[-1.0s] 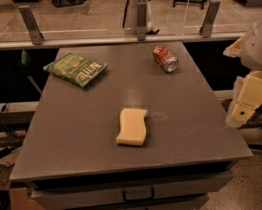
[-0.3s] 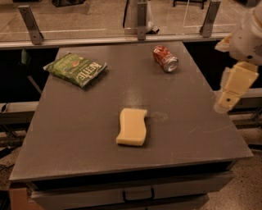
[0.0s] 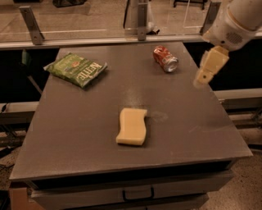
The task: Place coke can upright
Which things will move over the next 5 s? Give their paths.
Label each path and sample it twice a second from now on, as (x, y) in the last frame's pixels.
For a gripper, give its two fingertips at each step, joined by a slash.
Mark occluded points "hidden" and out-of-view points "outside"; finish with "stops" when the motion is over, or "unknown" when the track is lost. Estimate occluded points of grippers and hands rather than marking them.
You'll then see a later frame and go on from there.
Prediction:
red coke can: (165, 59) (165, 59) (165, 59) (165, 59) (165, 59) (165, 59) (165, 59) (166, 58) (166, 57) (169, 48) (174, 44)
robot gripper: (198, 84)/(204, 37) (179, 69)/(194, 30) (180, 64)/(196, 26) (169, 62)/(191, 27) (156, 58)/(184, 32) (148, 58)/(183, 41) (145, 60)/(183, 49) (148, 64)/(178, 54) (154, 62)/(174, 55) (159, 52)/(175, 44) (164, 48)/(176, 39)

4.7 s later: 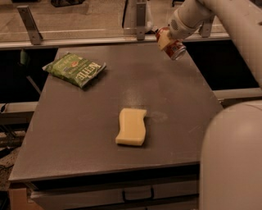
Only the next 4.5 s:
red coke can: (171, 43) (175, 44) (178, 49) (180, 57) (182, 65) (184, 74) (185, 79) (186, 84) stops
robot gripper: (161, 48)/(175, 40) (165, 48)/(176, 39) (168, 53)/(178, 42) (171, 61)/(179, 48) (173, 70)/(181, 56) (175, 79)/(184, 64) (177, 85)/(187, 70) (179, 91)/(190, 73) (191, 98)/(199, 65) (202, 102)/(206, 57)

